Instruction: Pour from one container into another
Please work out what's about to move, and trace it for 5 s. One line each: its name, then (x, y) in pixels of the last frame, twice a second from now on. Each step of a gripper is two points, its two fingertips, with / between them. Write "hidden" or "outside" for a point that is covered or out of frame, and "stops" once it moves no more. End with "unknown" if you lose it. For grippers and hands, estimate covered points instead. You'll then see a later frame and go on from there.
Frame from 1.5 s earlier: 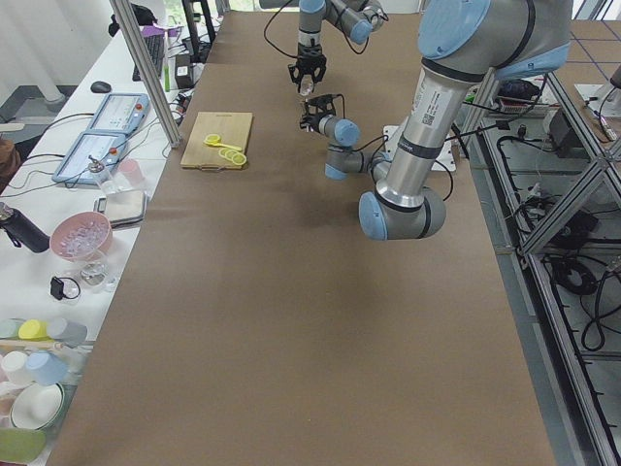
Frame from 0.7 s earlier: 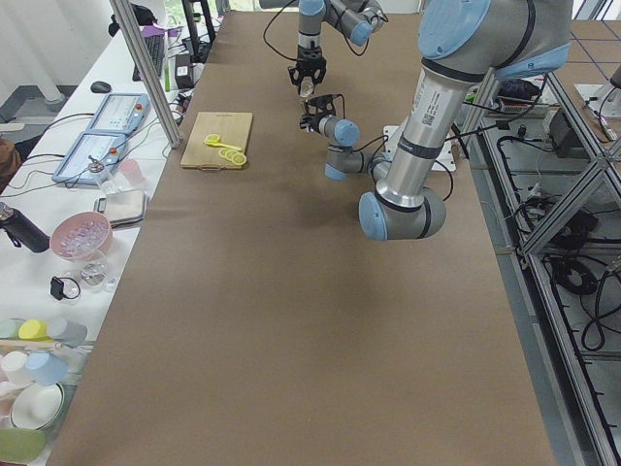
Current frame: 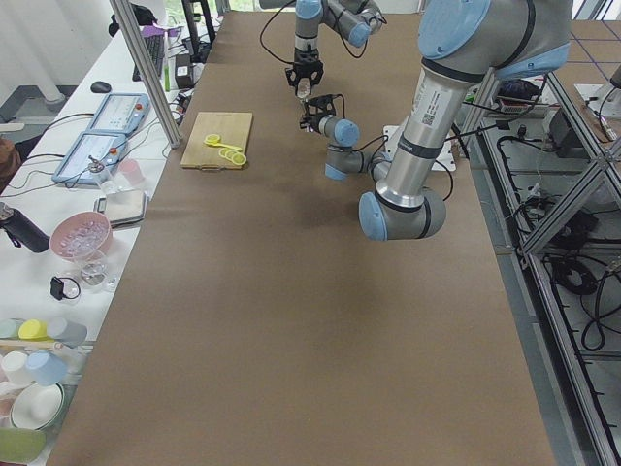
small clear glass cup: (304, 89) (303, 89) (302, 88) (304, 86) (306, 82) (300, 73) (293, 63) (287, 51) (282, 42) stops
metal jigger: (307, 116) (307, 116) (307, 116) (307, 116) (307, 116) (305, 116) (302, 117) (291, 122) (281, 126) (274, 129) (266, 133)
robot's left gripper: (304, 117)/(308, 116) (304, 117)/(308, 116) (304, 117)/(308, 116) (304, 118)/(308, 116) (304, 118)/(308, 116) (304, 118)/(308, 116) (299, 118)/(304, 117) (286, 123)/(291, 122) (277, 129)/(282, 128) (268, 131)/(272, 130) (263, 135)/(267, 133)
robot's right gripper: (308, 95)/(296, 96) (306, 95)/(295, 95) (306, 94)/(294, 94) (307, 93)/(296, 93) (311, 89)/(299, 90) (307, 81)/(295, 81) (298, 69)/(286, 69) (293, 57)/(281, 56) (287, 49)/(276, 48) stops

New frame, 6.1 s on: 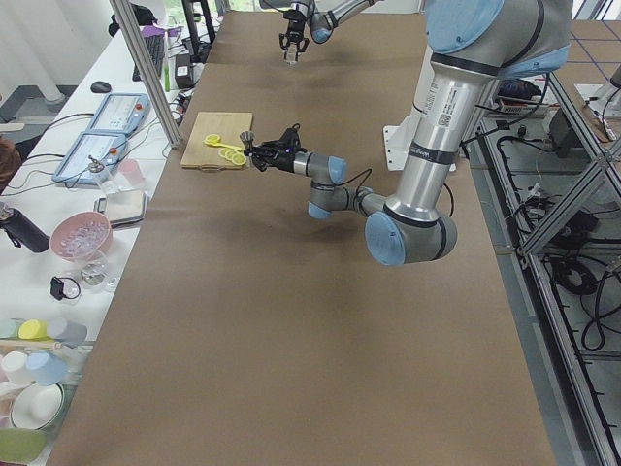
small clear glass cup: (291, 55) (296, 59) (299, 64) (301, 70) (303, 74) (305, 76) stops
metal jigger: (247, 149) (244, 147) (246, 144) (248, 141) (249, 145) (249, 159) (249, 172) (254, 178) (260, 180) (267, 181) (271, 183)
robot's left gripper: (245, 152)/(248, 148) (240, 151)/(243, 147) (238, 134)/(241, 130) (242, 139)/(244, 135) (244, 151)/(244, 146) (242, 168)/(241, 163) (244, 179)/(243, 174) (248, 186)/(247, 181) (255, 187)/(254, 183) (264, 187)/(263, 183) (269, 189)/(268, 185)
robot's right gripper: (294, 62)/(285, 60) (300, 66)/(291, 64) (298, 69)/(289, 67) (302, 77)/(292, 75) (308, 82)/(299, 80) (310, 83)/(300, 82) (309, 85)/(300, 83) (309, 85)/(299, 84) stops

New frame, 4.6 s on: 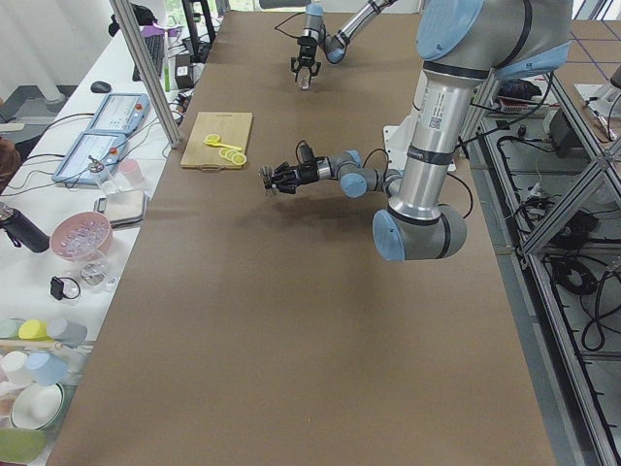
robot's left gripper: (265, 187)/(264, 183) (269, 189)/(268, 185) (271, 189)/(270, 185) (273, 188)/(272, 184) (278, 193)/(275, 176) (282, 189)/(279, 171) (293, 184)/(291, 166) (290, 168)/(290, 152) (261, 143)/(267, 132) (224, 155)/(239, 148) (208, 194)/(225, 182)
robot's right gripper: (308, 85)/(296, 83) (308, 85)/(295, 82) (307, 81)/(291, 77) (297, 67)/(281, 62) (281, 44)/(264, 38) (273, 28)/(260, 21) (275, 15)/(269, 9) (290, 6)/outside (307, 7)/outside (318, 6)/outside (315, 7)/outside

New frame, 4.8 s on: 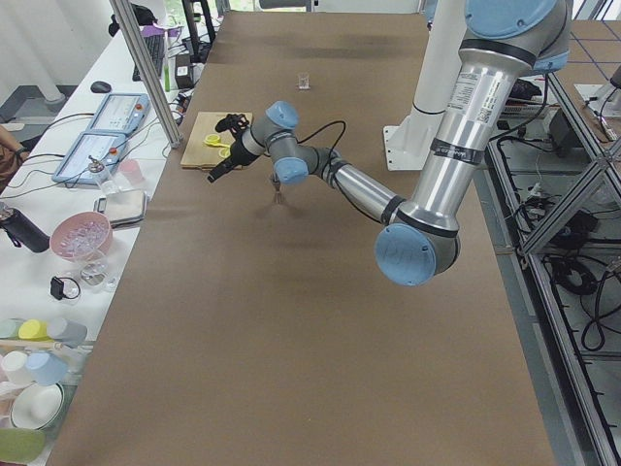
robot's left gripper: (211, 179)/(228, 169) (206, 232)/(221, 214) (233, 275)/(242, 249) (250, 316)/(254, 283) (280, 323)/(281, 288) (280, 334)/(287, 298) (297, 354)/(301, 317) (298, 357)/(302, 319) (299, 356)/(302, 318) (304, 357)/(307, 318) (308, 364)/(309, 325)

